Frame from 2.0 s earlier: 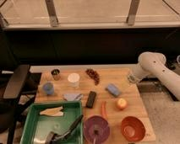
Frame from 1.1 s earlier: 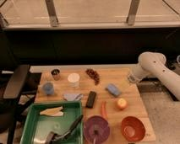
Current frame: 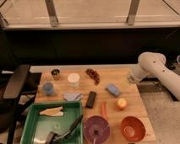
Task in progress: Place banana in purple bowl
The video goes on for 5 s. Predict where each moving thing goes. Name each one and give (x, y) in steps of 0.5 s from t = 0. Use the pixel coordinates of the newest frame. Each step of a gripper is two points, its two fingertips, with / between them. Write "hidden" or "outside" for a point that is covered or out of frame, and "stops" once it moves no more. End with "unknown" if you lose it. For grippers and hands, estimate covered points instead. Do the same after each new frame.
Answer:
robot's right gripper: (119, 91)/(128, 82) (120, 91)/(128, 82) (108, 89)/(113, 78) (93, 91)/(96, 78) (84, 97)/(83, 82) (83, 97)/(81, 82) (70, 99)/(65, 85) (61, 106)/(51, 91) (59, 109)/(47, 95) (58, 110)/(45, 99) (57, 115)/(42, 107)

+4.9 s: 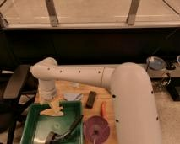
peeled banana: (52, 112) (52, 112) (52, 112) (52, 111) (52, 111) (52, 113) (55, 117) (59, 117) (69, 117) (80, 127) (89, 132)
robot's right gripper: (57, 114)/(43, 106) (56, 118)/(42, 109) (57, 120)/(44, 110) (59, 119)/(47, 109) (60, 119)/(48, 109) (58, 121)/(48, 112) (54, 118)/(52, 116) (56, 113)/(55, 112) (67, 110)/(67, 109) (79, 120)/(79, 119) (92, 132)/(92, 131)

